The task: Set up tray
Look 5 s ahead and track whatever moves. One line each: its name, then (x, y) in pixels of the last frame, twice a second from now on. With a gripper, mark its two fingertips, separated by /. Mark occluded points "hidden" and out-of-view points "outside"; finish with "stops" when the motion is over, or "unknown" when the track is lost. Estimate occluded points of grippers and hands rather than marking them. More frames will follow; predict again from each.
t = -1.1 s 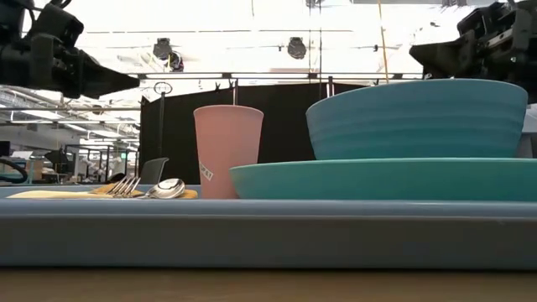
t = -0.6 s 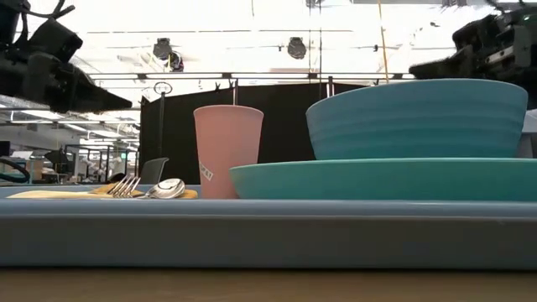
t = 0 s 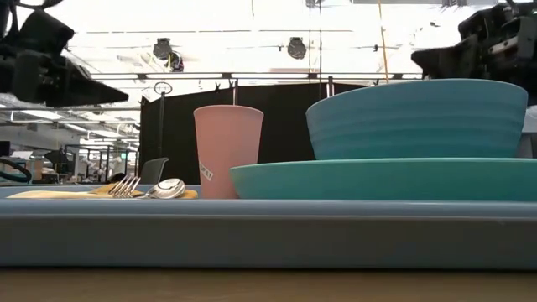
robot's left gripper: (128, 97)/(128, 97) (121, 66)/(121, 66) (128, 67)/(128, 67) (128, 70)/(128, 70) (129, 71)/(128, 70) (131, 85)/(130, 85) stops
robot's right gripper: (412, 74)/(412, 74) (425, 55)/(425, 55) (425, 58)/(425, 58) (424, 67)/(424, 67) (425, 64)/(425, 64) (415, 69)/(415, 69) stops

